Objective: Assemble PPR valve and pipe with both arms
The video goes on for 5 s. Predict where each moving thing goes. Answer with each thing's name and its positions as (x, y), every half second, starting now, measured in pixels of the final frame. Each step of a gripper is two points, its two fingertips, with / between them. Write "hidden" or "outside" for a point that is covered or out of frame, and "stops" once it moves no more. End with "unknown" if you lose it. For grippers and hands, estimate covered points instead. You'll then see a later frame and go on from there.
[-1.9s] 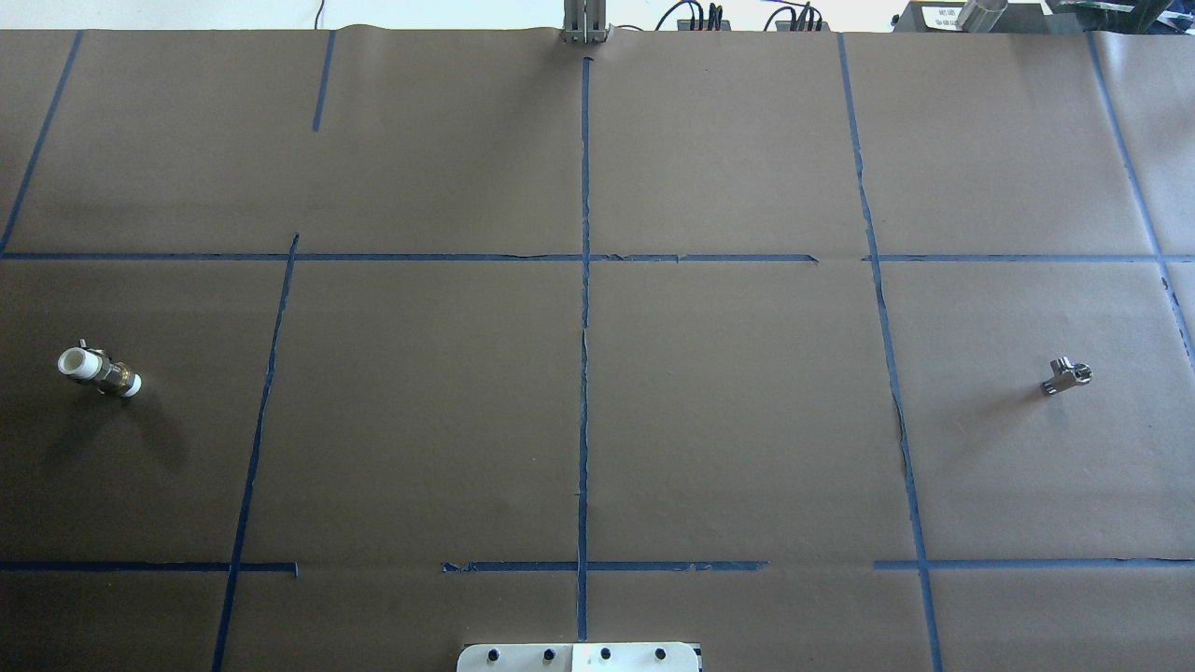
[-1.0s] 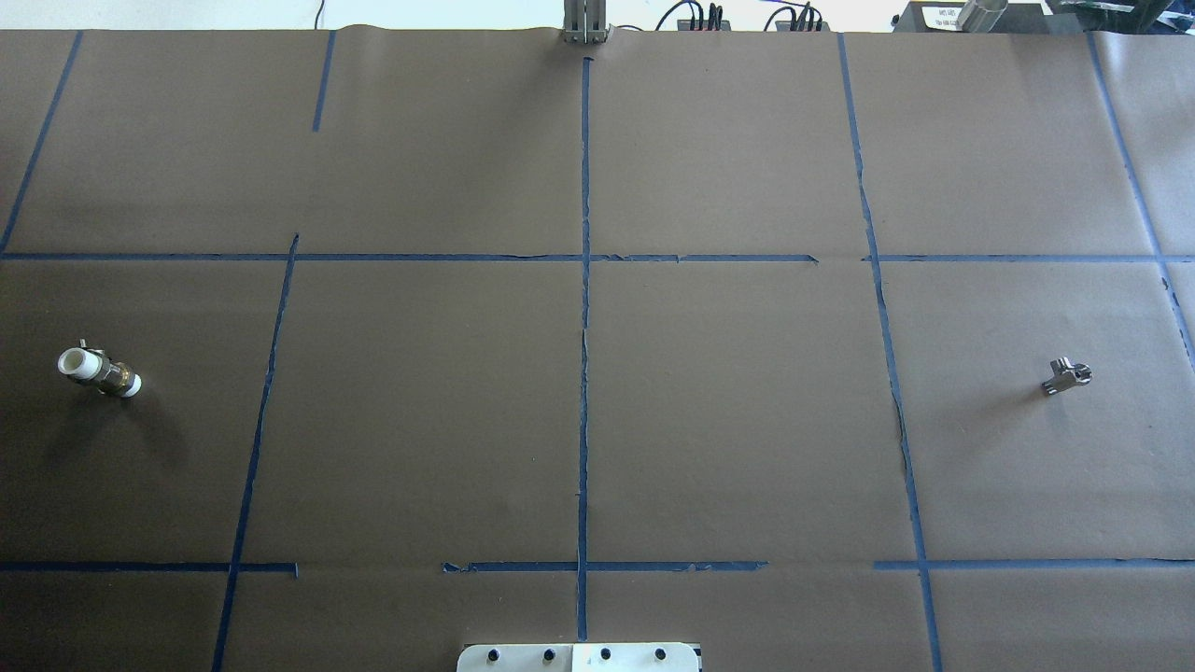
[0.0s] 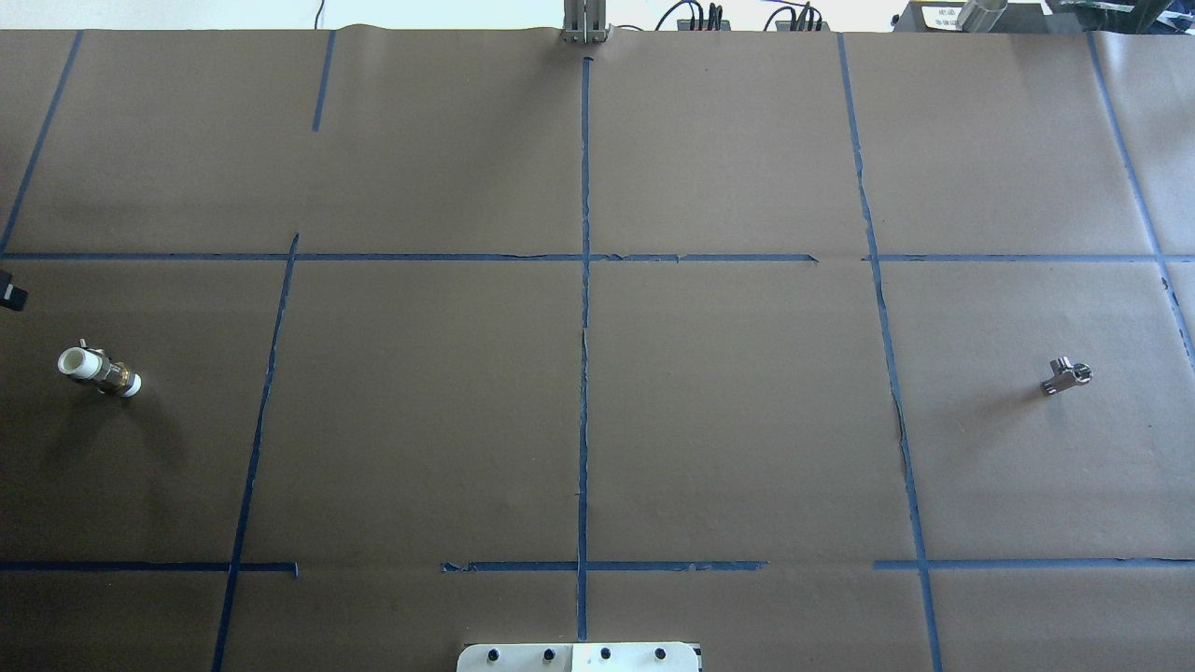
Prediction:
white and brass PPR valve: (99, 371) (99, 371) (99, 371) (99, 371) (99, 371) (99, 371) (99, 371) (101, 370) (103, 369) (121, 366) (261, 346)
robot's left gripper: outside/(17, 299) (14, 348)/(88, 350) (42, 370)/(114, 373) (46, 372)/(119, 376) (47, 372)/(119, 375) (45, 370)/(118, 374) (47, 363)/(117, 367) (70, 365)/(108, 367) (74, 363)/(106, 365) (80, 356)/(108, 357) (186, 291)/(216, 289)

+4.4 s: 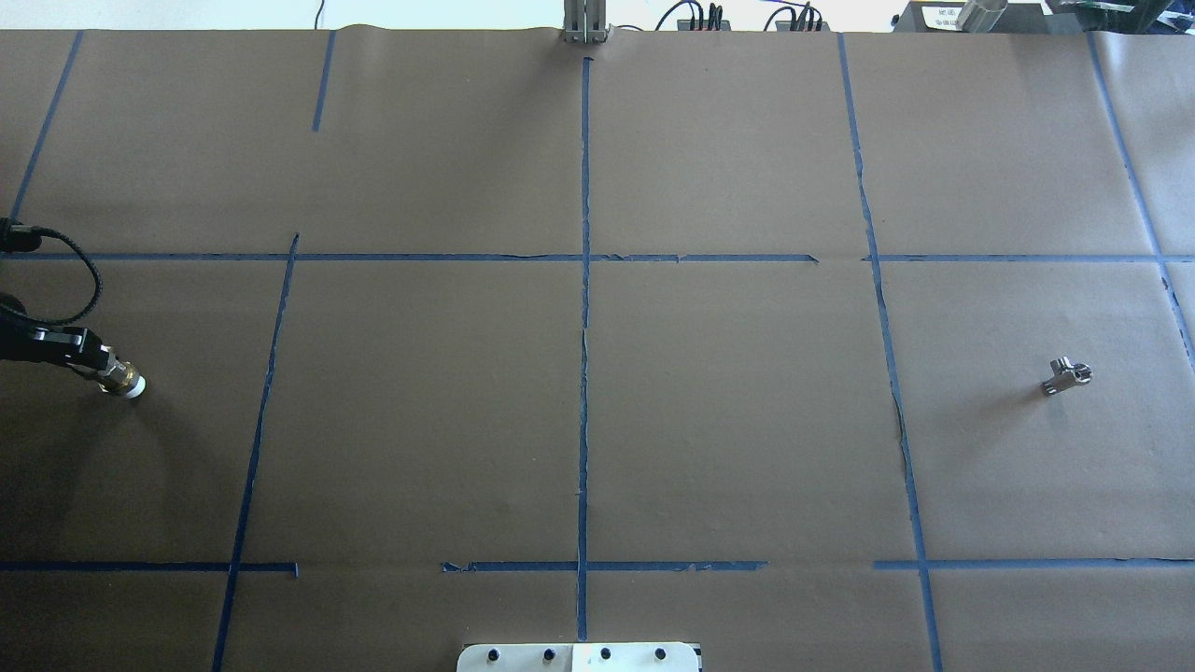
white and brass PPR valve: (105, 368) (245, 348) (385, 329) (525, 309) hidden hidden hidden hidden hidden hidden (577, 360)
robot's left gripper: (79, 357)/(106, 359) (165, 301)/(194, 300) (368, 277)/(397, 272) (509, 299)/(537, 290) (552, 344)/(580, 336) (556, 354)/(583, 346) (562, 357)/(589, 349) (557, 362)/(595, 351) (542, 369)/(609, 350) (439, 351)/(519, 349) (216, 264)/(293, 285)

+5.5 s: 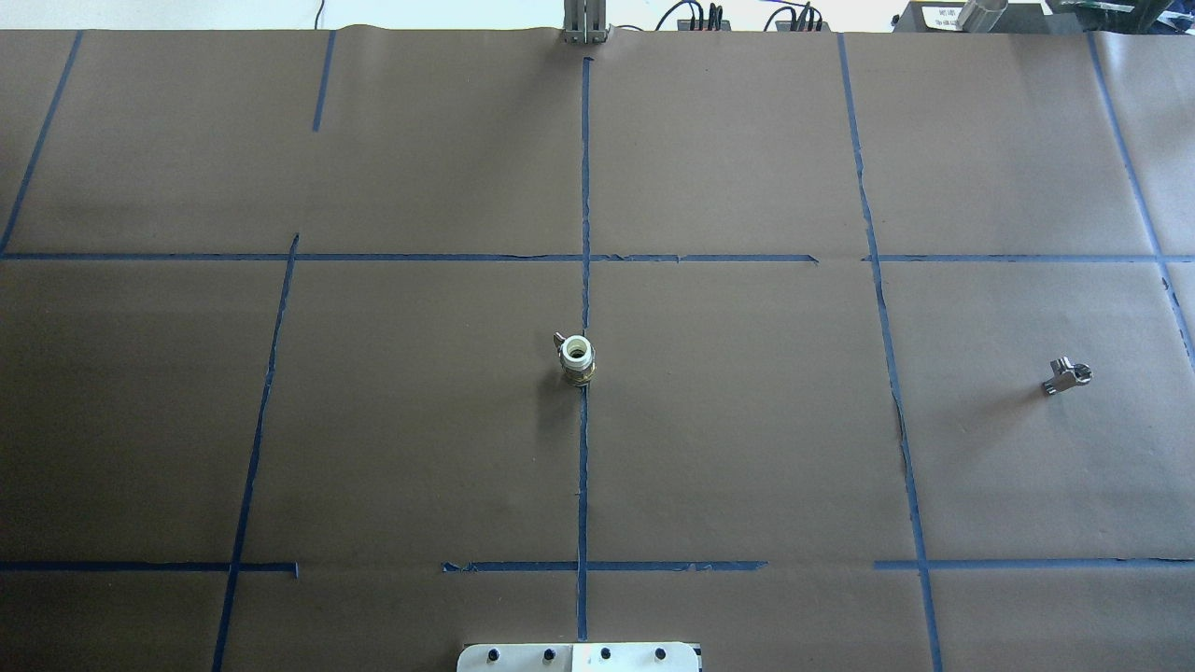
small chrome pipe fitting: (1066, 377) (1066, 377) (1066, 377) (1066, 377) (1066, 377) (1066, 377) (1066, 377) (1066, 375) (1053, 357) (975, 301) (832, 305)
robot's right gripper: outside (1107, 290)/(1171, 282) (1063, 347)/(1128, 339) (1047, 380)/(1112, 369) (1041, 390)/(1101, 379) (1025, 377)/(1080, 367) (1035, 382)/(1091, 372) (1040, 383)/(1086, 374) (1043, 367)/(1062, 364) (964, 296)/(984, 296) (800, 270)/(821, 275)

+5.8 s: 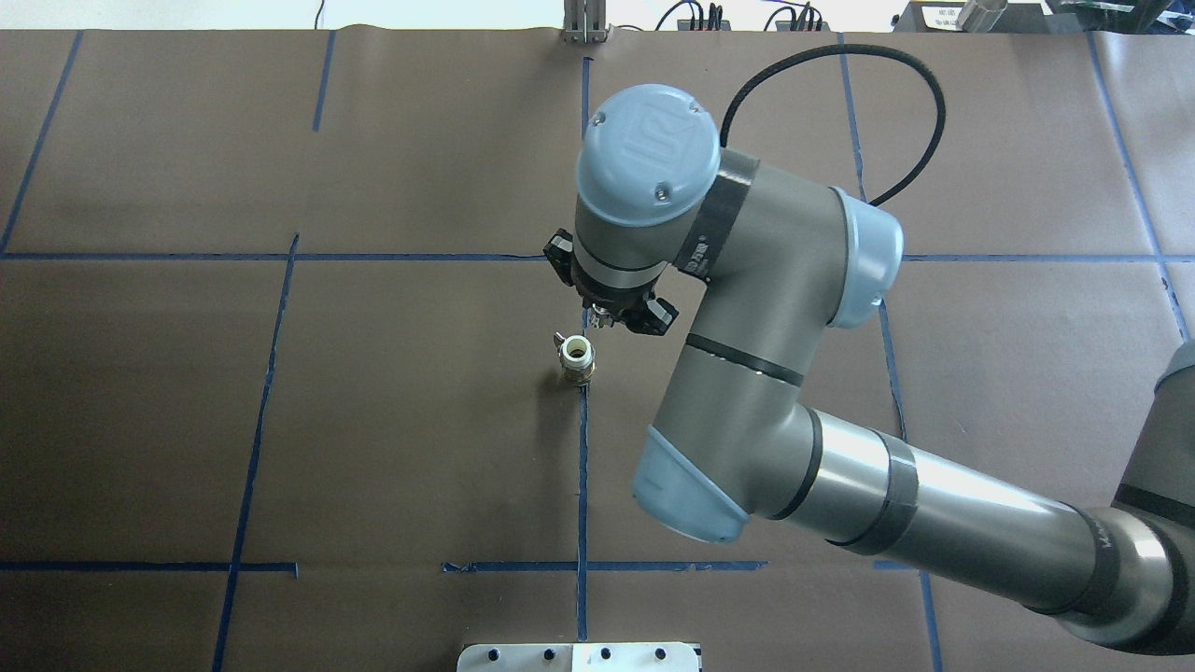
robot's right gripper: (594, 305)/(614, 318) (579, 339)/(598, 352) (570, 348)/(590, 361) (572, 341)/(591, 354) stops

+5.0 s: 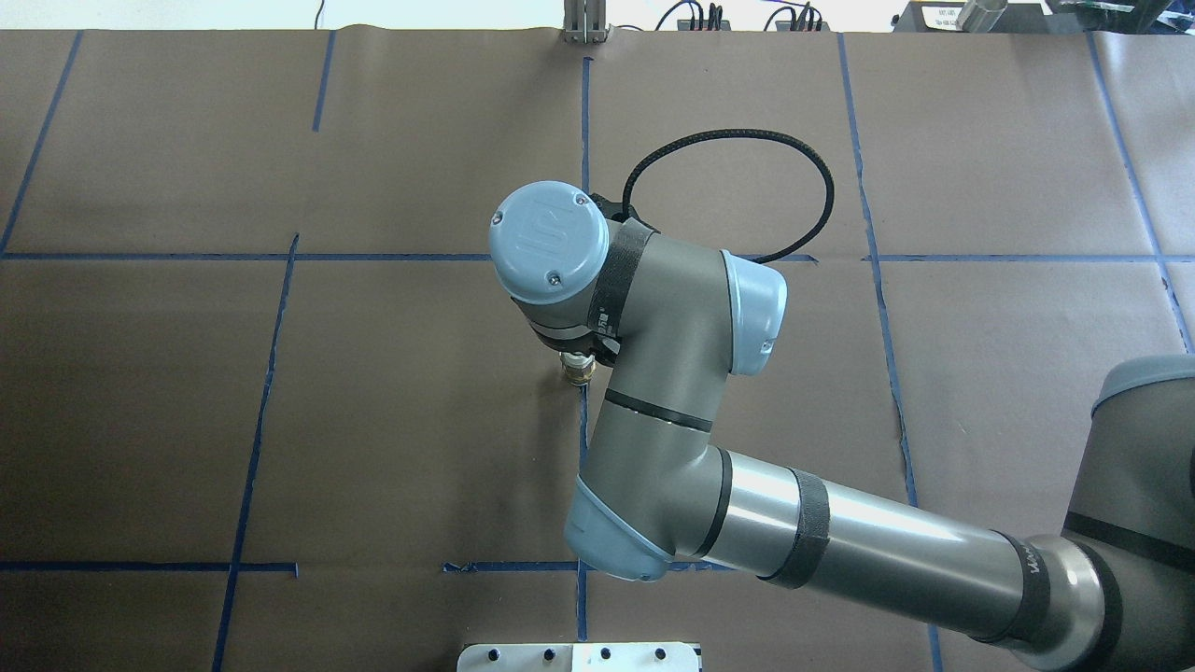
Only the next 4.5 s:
robot's right gripper: (567, 338)/(585, 350) (563, 337)/(585, 350) (539, 322)/(604, 356) (587, 265)/(659, 291) (782, 185)/(857, 192) (1053, 222)/(1127, 208) outside outside outside outside

